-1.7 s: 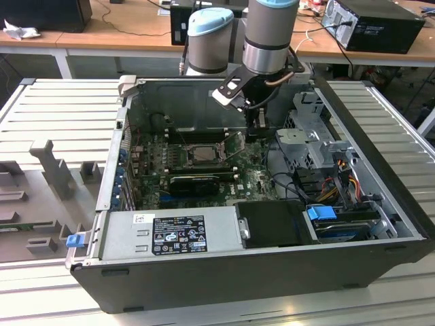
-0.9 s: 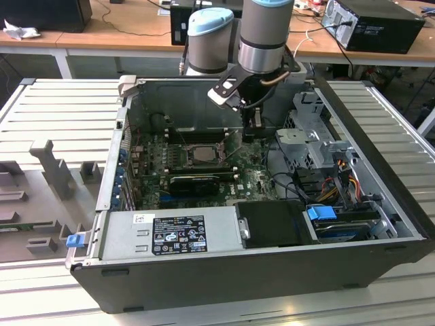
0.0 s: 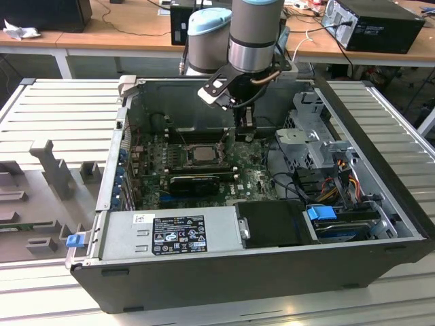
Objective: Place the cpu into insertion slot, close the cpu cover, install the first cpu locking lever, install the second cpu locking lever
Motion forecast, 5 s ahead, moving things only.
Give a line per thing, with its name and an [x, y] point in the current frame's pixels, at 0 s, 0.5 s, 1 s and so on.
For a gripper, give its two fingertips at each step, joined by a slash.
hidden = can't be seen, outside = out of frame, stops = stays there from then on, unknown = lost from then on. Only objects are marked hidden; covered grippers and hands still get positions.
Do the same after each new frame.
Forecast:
metal cpu cover: [224, 141] [210, 150] [205, 154] stops
gripper: [240, 148]/[240, 148] [231, 148]/[231, 148] [222, 154]/[222, 153] [214, 156]/[214, 155] [209, 156]/[209, 156] [206, 156]/[206, 156] [204, 156]/[204, 156] [204, 154]/[204, 153] [205, 148]/[205, 148] [205, 140]/[205, 140] [205, 140]/[205, 139]

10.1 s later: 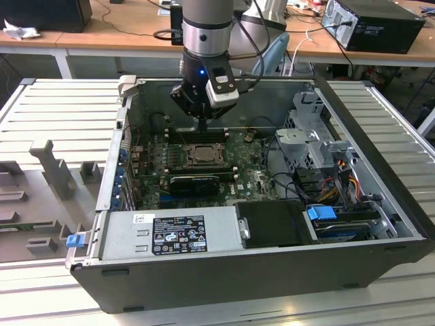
gripper: [202, 139]/[202, 139] [202, 139]/[202, 139] [202, 139]/[201, 139] [201, 139]/[201, 139] [195, 139]/[195, 139] [190, 140]/[190, 140] [182, 140]/[181, 140] [171, 141]/[170, 141] [168, 141]/[168, 141] [168, 139]/[167, 139] [167, 137]/[166, 137]

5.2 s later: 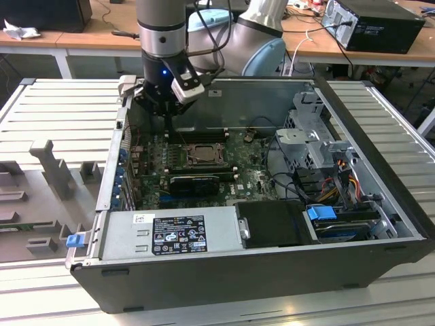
metal cpu locking lever: [181, 136] [182, 135] [186, 135] [199, 138] [201, 139] stops
gripper: [167, 136]/[166, 136] [171, 136]/[170, 136] [176, 135]/[176, 135] [191, 135]/[191, 135] [200, 135]/[200, 135] [201, 135]/[201, 135] [202, 139]/[202, 139] [203, 140]/[203, 140] [205, 140]/[205, 140] stops

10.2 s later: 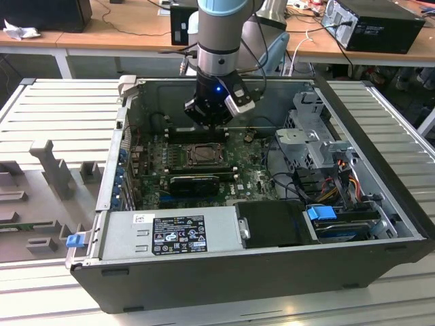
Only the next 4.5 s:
gripper: [210, 144]/[210, 144] [211, 145]/[210, 145] [211, 146]/[211, 146] [211, 146]/[211, 146] [212, 147]/[211, 147] [212, 139]/[212, 139] [213, 143]/[213, 143] [214, 154]/[214, 154] [212, 158]/[212, 158] [211, 159]/[211, 159]

